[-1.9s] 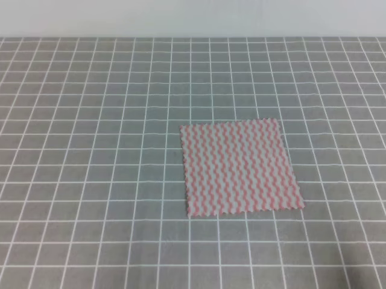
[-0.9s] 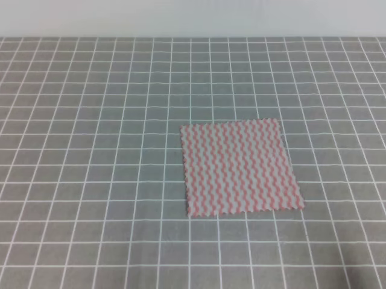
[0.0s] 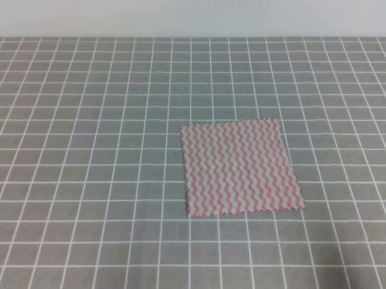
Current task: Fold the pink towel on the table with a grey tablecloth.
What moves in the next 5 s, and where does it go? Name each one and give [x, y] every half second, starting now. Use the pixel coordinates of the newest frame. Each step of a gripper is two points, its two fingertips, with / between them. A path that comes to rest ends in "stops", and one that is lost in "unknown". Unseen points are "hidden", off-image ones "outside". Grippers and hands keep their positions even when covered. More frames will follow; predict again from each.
left gripper: outside outside outside outside outside [89, 145]/[88, 158] [138, 149]/[137, 160] [188, 153]/[185, 162] [189, 155]/[186, 164] stops
right gripper: outside outside outside outside outside [329, 177]/[335, 186] [309, 175]/[320, 186] [288, 174]/[303, 188] [285, 179]/[300, 195] [283, 184]/[299, 202] [281, 187]/[296, 205]

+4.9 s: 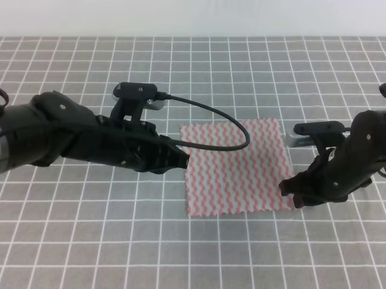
pink zigzag towel: [238, 168] [238, 168] [238, 168] [234, 165] [232, 163] [231, 161] [230, 158] stops
left gripper: [189, 157]/[186, 166] [189, 157]/[186, 167] [187, 161]/[183, 172] [172, 191]/[162, 207] [187, 206]/[176, 225] [200, 214]/[189, 234] [201, 214]/[190, 233] [206, 210]/[199, 228] [207, 208]/[204, 228] [222, 218]/[219, 238] [226, 221]/[223, 240]
right gripper: [281, 188]/[297, 205] [279, 185]/[295, 204] [278, 183]/[298, 202] [271, 154]/[288, 174] [268, 143]/[284, 163] [265, 132]/[281, 152] [263, 120]/[279, 139] stops

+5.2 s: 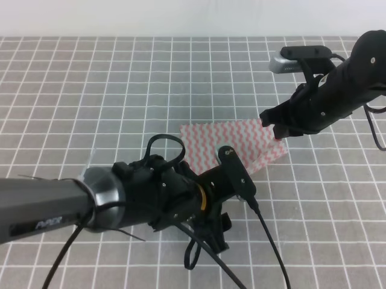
pink zigzag towel: [230, 156] [230, 155] [230, 154] [231, 153] [232, 149] [234, 151] [233, 148] stops
left gripper: [227, 222]/[224, 241] [215, 207]/[212, 225] [217, 206]/[215, 225] [212, 197]/[214, 220] [206, 170]/[211, 192] [205, 164]/[209, 185] [202, 151]/[207, 169] [206, 148]/[210, 168] stops
right gripper: [262, 119]/[277, 137] [262, 119]/[277, 137] [262, 116]/[277, 132] [265, 119]/[281, 134] [269, 125]/[287, 141] [268, 137]/[288, 152] [266, 132]/[285, 146] [264, 124]/[283, 135] [263, 123]/[282, 133] [263, 121]/[281, 129] [261, 139]/[274, 146]

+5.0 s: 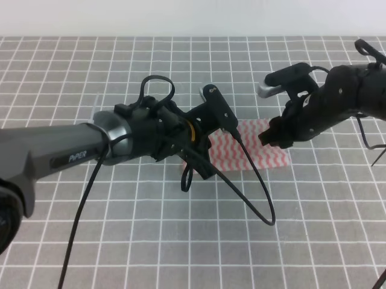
pink zigzag towel: [233, 147] [232, 147] [232, 146] [233, 145] [233, 144] [233, 143] [233, 140] [232, 139] [232, 139] [232, 140] [233, 142]
left gripper: [206, 148]/[210, 169] [205, 149]/[209, 170] [205, 148]/[209, 169] [208, 139]/[212, 161] [212, 131]/[214, 153] [209, 139]/[212, 161] [204, 128]/[208, 149] [204, 126]/[208, 147] [205, 123]/[209, 145] [207, 124]/[208, 146] [201, 122]/[200, 144]
right gripper: [261, 139]/[274, 146] [257, 136]/[268, 145] [254, 132]/[265, 144] [255, 128]/[270, 141] [256, 125]/[274, 137] [255, 122]/[273, 134] [254, 119]/[272, 129] stops

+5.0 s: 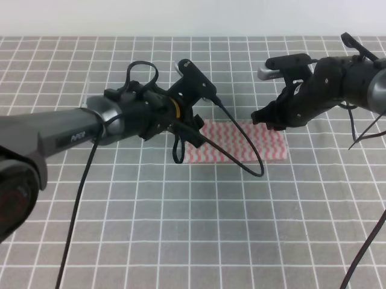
left gripper: [201, 122]/[200, 144] [186, 95]/[192, 115] [202, 110]/[215, 131] [211, 114]/[226, 137] [203, 92]/[217, 116] [145, 74]/[162, 110] outside outside outside outside outside
right gripper: [253, 118]/[269, 128] [259, 114]/[278, 123] [249, 123]/[268, 134] [245, 114]/[262, 125] [252, 87]/[270, 95] [311, 44]/[317, 23] [364, 64]/[364, 100] outside [370, 147]/[385, 181] [365, 178]/[382, 227] [352, 177]/[377, 232]

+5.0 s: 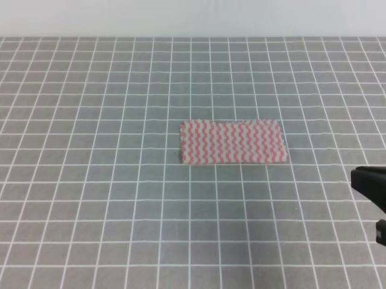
left gripper: outside outside outside outside outside outside outside [165, 104]/[175, 148] [180, 84]/[198, 108] [188, 113]/[204, 136] [190, 132]/[206, 151]
right gripper: [352, 177]/[377, 232] [355, 178]/[378, 235] [354, 177]/[378, 234] [358, 153]/[376, 201] [364, 123]/[373, 160] [367, 110]/[370, 145] [371, 105]/[370, 145] [370, 104]/[365, 144] [314, 114]/[318, 122] [276, 114]/[296, 123] [279, 126]/[298, 137]

